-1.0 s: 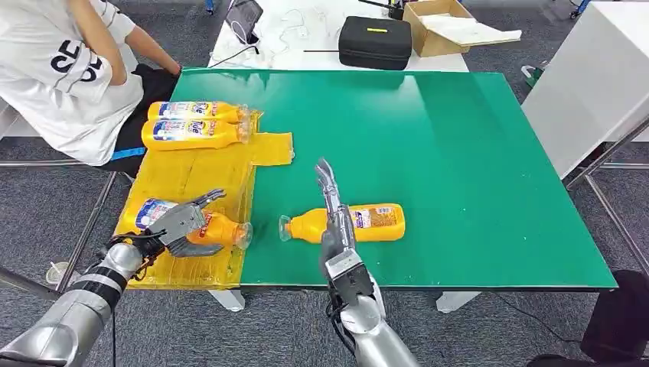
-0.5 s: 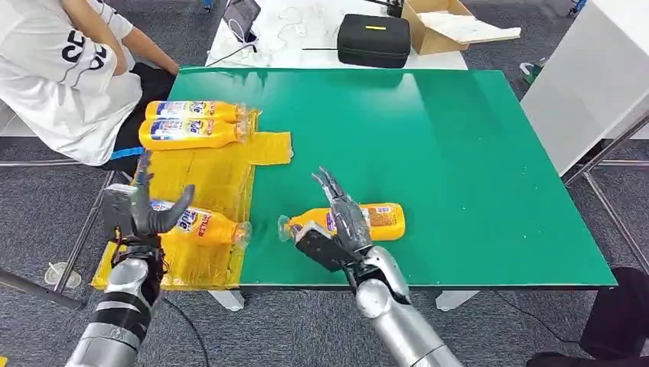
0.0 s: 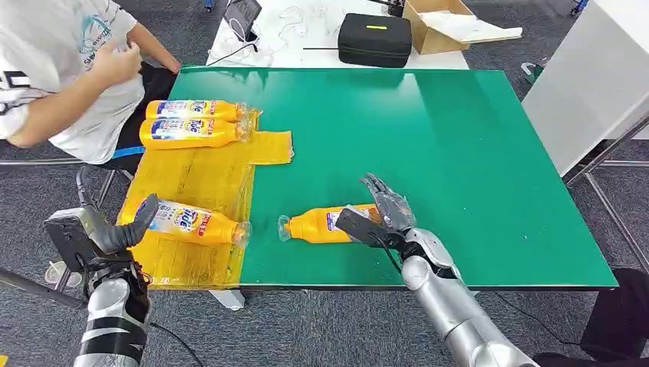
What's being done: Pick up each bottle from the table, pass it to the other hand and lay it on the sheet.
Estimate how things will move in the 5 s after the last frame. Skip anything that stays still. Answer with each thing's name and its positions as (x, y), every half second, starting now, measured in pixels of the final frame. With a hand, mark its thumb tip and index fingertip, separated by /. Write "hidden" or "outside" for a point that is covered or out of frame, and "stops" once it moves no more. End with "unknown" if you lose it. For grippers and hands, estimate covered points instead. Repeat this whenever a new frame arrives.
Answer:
orange detergent bottle: (189, 224) (188, 194) (187, 163) (185, 156) stops
orange detergent bottle: (345, 223) (344, 222) (343, 221) (344, 200) (346, 173) (343, 177) (311, 204) (265, 222) (257, 226) (240, 222) (190, 188)
left robot hand: (154, 196)/(83, 170) (170, 194)/(109, 168) (186, 193)/(134, 165) (198, 201)/(154, 172) (210, 211)/(173, 182) (234, 224)/(210, 183) (266, 239)/(243, 191) (281, 247)/(246, 208) (275, 242)/(240, 210) (260, 232)/(225, 204) (213, 198)/(172, 167)
right robot hand: (357, 221)/(363, 179) (360, 232)/(356, 188) (363, 242)/(349, 197) (360, 228)/(357, 184) (354, 209)/(369, 165) (344, 215)/(370, 174) (314, 243)/(337, 201) (278, 264)/(290, 215) (271, 266)/(279, 216) (273, 263)/(277, 211) (307, 239)/(316, 180)
human hand on the left: (133, 43)/(140, 57) (141, 85)/(145, 99) (149, 128)/(149, 142) (148, 129)/(150, 141) (146, 119)/(149, 130) stops

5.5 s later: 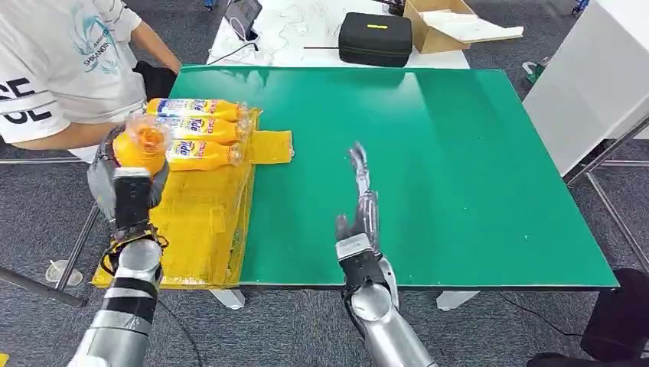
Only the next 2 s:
orange detergent bottle: (139, 154) (179, 192) (188, 216) (194, 219) (196, 220)
left robot hand: (165, 164)/(120, 130) (194, 208)/(202, 170) (205, 235)/(219, 197) (212, 245)/(222, 195) (219, 249)/(223, 192)
right robot hand: (342, 216)/(354, 150) (349, 213)/(351, 140) (341, 216)/(336, 146) (333, 218)/(324, 153) (329, 217)/(318, 158)
human hand on the left: (143, 116)/(148, 127) (143, 101)/(149, 113) (165, 49)/(173, 57) (214, 20)/(225, 27) (235, 24)/(248, 30)
human hand on the right: (185, 70)/(190, 79) (183, 70)/(188, 79) (181, 46)/(191, 53) (206, 27)/(220, 30) (226, 29)/(240, 29)

